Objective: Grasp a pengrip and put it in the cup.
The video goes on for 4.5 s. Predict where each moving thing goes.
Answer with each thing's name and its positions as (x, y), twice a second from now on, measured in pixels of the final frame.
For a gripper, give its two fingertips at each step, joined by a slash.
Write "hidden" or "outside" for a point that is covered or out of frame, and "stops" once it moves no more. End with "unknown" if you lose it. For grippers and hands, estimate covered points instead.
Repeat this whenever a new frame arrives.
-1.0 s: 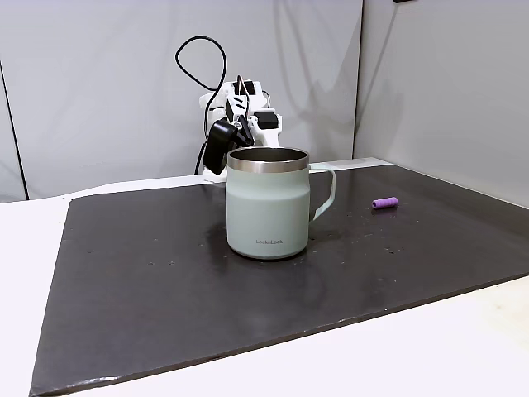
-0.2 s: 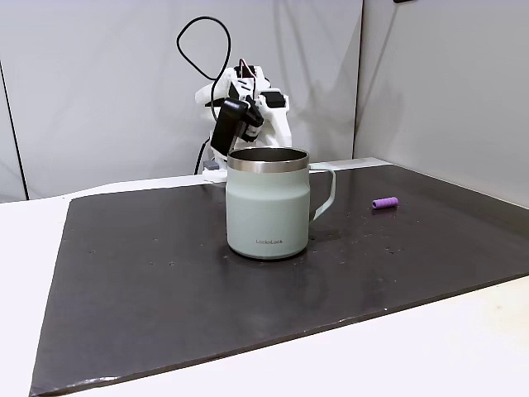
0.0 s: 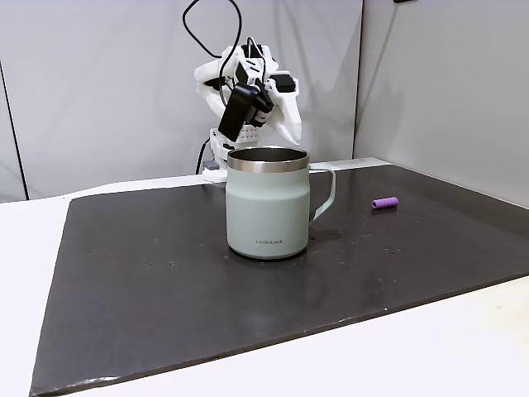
purple pen grip: (385, 203) (385, 203) (385, 203) (385, 203) (385, 202) (377, 194) (352, 153) (332, 120) hidden hidden
white robot gripper: (296, 145)/(299, 142) (329, 146)/(332, 146) (355, 161)/(361, 160) (373, 186)/(390, 192) (377, 201)/(393, 209) (371, 195)/(379, 198) (348, 154)/(354, 155) (322, 123)/(330, 121) (289, 124)/(303, 117) (269, 124)/(288, 114)

